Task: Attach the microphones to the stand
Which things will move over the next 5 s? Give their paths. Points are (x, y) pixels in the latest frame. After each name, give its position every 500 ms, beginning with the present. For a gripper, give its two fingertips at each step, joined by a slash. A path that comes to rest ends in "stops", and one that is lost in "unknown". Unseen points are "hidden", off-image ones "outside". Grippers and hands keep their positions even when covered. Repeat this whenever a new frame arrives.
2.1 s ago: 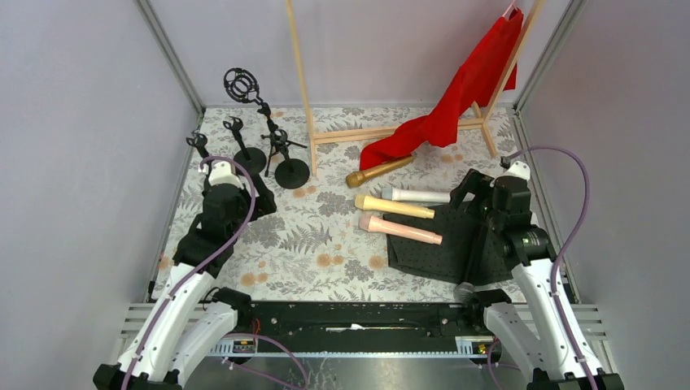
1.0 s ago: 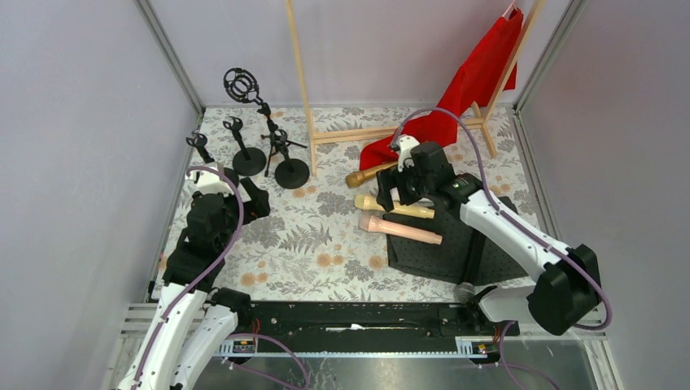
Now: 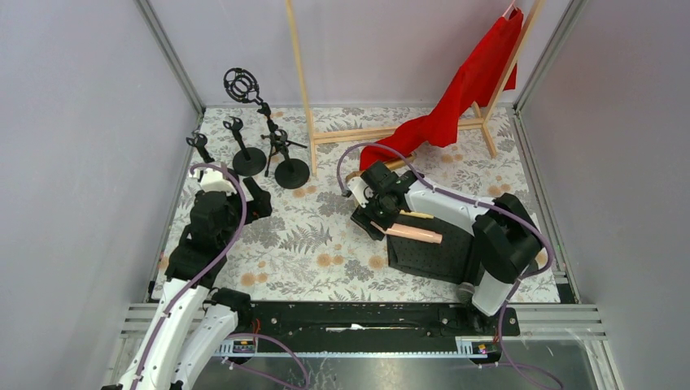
pink microphone: (399, 228) (395, 224) (390, 219) (377, 202) (378, 198) (377, 200) (375, 201) (378, 200) (381, 201) (393, 201) (410, 201)
robot's left gripper: (238, 201)/(268, 193) (238, 201)/(269, 193) (234, 200)/(265, 192) (246, 186)/(274, 179) (299, 194)/(321, 196) (347, 211)/(369, 222) (363, 218)/(381, 228) (372, 223)/(380, 228) (371, 227)/(378, 234) (367, 226)/(376, 236) (307, 187)/(339, 195)
robot's right gripper: (373, 238)/(385, 220) (376, 240)/(386, 224) (371, 231)/(377, 222) (358, 186)/(368, 179) (376, 178)/(384, 180) (370, 181)/(377, 183) (370, 179)/(376, 180) (372, 184)/(383, 183) (370, 194)/(383, 193) (372, 194)/(379, 194) (405, 188)/(415, 188)

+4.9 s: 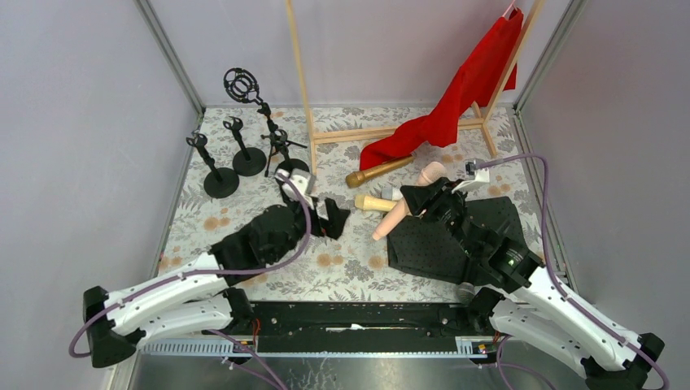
pink microphone: (410, 199) (415, 210) (407, 221) (407, 227) (415, 231) (416, 234) (417, 233) (427, 227) (428, 216) (417, 204) (405, 192)
black round-base microphone stand: (289, 163) (289, 163) (289, 163) (289, 163) (289, 163) (289, 163) (291, 164) (296, 179) (306, 201) (321, 220) (335, 239)
robot's left gripper: (319, 198)/(349, 209) (246, 151)/(280, 146) (274, 175)/(301, 174) (279, 168)/(305, 173) (281, 156)/(300, 163) (282, 144)/(299, 151) (289, 141)/(296, 144) (293, 157)/(298, 160) (322, 176)/(326, 180) (348, 210)/(352, 214) (343, 214)/(348, 218)
robot's right gripper: (402, 187)/(412, 187) (406, 199)/(417, 198) (397, 211)/(408, 209) (397, 217)/(407, 215) (404, 221)/(415, 218) (405, 222)/(416, 219) (406, 220)/(417, 218) (415, 217)/(426, 214) (426, 203)/(437, 199) (403, 193)/(414, 184) (389, 189)/(399, 178)

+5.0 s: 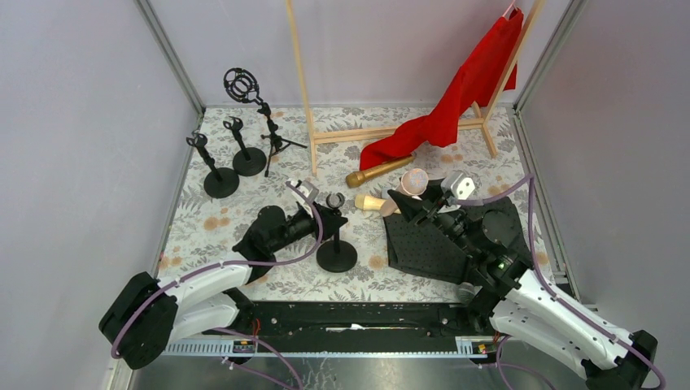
pink microphone: (404, 191) (386, 188) (371, 184) (362, 184) (358, 189) (355, 197) (355, 198) (356, 199) (353, 196) (352, 192) (349, 188)
robot's right gripper: (389, 189)/(399, 178) (373, 188)/(381, 174) (356, 185)/(363, 169) (349, 186)/(355, 171) (344, 191)/(350, 175) (339, 198)/(345, 182) (339, 199)/(345, 184) (340, 201)/(347, 186) (337, 199)/(344, 185) (337, 193)/(345, 179) (334, 187)/(343, 175)

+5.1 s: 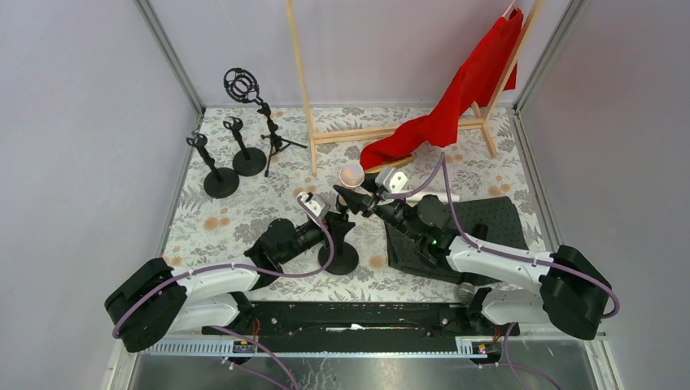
pink microphone: (348, 186) (350, 192) (351, 202) (348, 225) (352, 224) (356, 222) (357, 225) (357, 226) (357, 227) (353, 225) (344, 221)
robot's left gripper: (351, 218)/(356, 223) (350, 221)/(354, 226) (350, 226)/(355, 232) (347, 226)/(351, 231) (345, 225)/(353, 233) (348, 224)/(359, 237) (351, 225)/(361, 241) (351, 219)/(360, 234) (354, 222)/(358, 227) stops
robot's right gripper: (334, 187)/(343, 175) (333, 189)/(342, 178) (337, 205)/(345, 192) (333, 223)/(340, 209) (337, 220)/(345, 206) (339, 219)/(348, 205) (341, 223)/(348, 209) (340, 226)/(347, 211) (340, 226)/(347, 212) (337, 224)/(344, 210) (328, 217)/(336, 203)

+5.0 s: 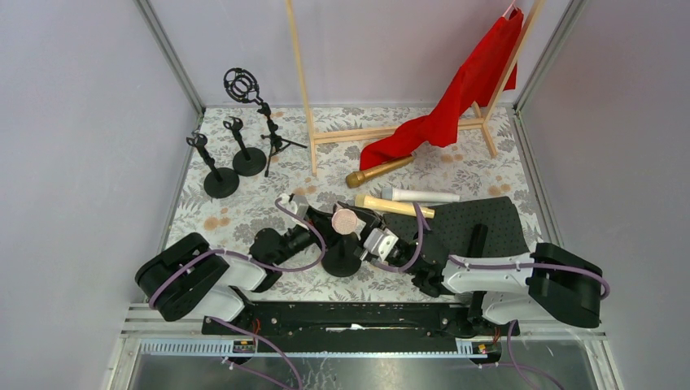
pink microphone: (344, 221) (339, 223) (334, 222) (330, 222) stops
black round-base microphone stand: (341, 247) (340, 248) (339, 248) (338, 249) (338, 250) (337, 250) (335, 250) (336, 252) (337, 256) (337, 261) (337, 262)
robot's left gripper: (351, 218)/(355, 224) (346, 220)/(350, 225) (344, 220)/(348, 225) (342, 222)/(345, 227) (339, 223)/(343, 228) (339, 224)/(343, 229) (338, 225)/(342, 230) (339, 226)/(342, 231) (342, 232)/(345, 237) stops
robot's right gripper: (328, 217)/(336, 203) (323, 219)/(331, 205) (319, 217)/(326, 204) (317, 219)/(324, 206) (315, 219)/(321, 205) (316, 217)/(322, 204) (317, 217)/(323, 204) (317, 217)/(322, 204) (318, 221)/(324, 201) stops

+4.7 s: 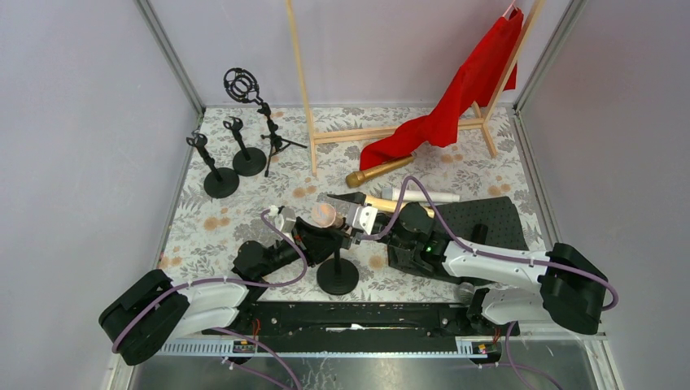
pink microphone: (327, 217) (328, 218) (329, 220) (331, 221) (330, 219) (330, 218) (330, 216) (322, 211) (287, 185) (210, 179) (184, 188)
black round-base microphone stand: (337, 262) (337, 263) (336, 264) (336, 264) (336, 263) (336, 263) (337, 261) (334, 253) (298, 222) (234, 213) (211, 220)
robot's left gripper: (343, 234)/(346, 239) (343, 234)/(346, 239) (343, 235)/(346, 240) (343, 235)/(346, 240) (343, 234)/(345, 239) (342, 234)/(345, 238) (343, 233)/(345, 238) (335, 224)/(339, 229) (292, 191)/(299, 193) (216, 188)/(223, 185) (177, 208)/(182, 202)
robot's right gripper: (318, 222)/(327, 195) (318, 221)/(323, 202) (321, 225)/(325, 206) (323, 225)/(328, 207) (323, 224)/(327, 206) (323, 223)/(328, 205) (325, 226)/(330, 203) (340, 230)/(348, 194) (361, 230)/(375, 200) (367, 234)/(383, 208) (366, 241)/(381, 215)

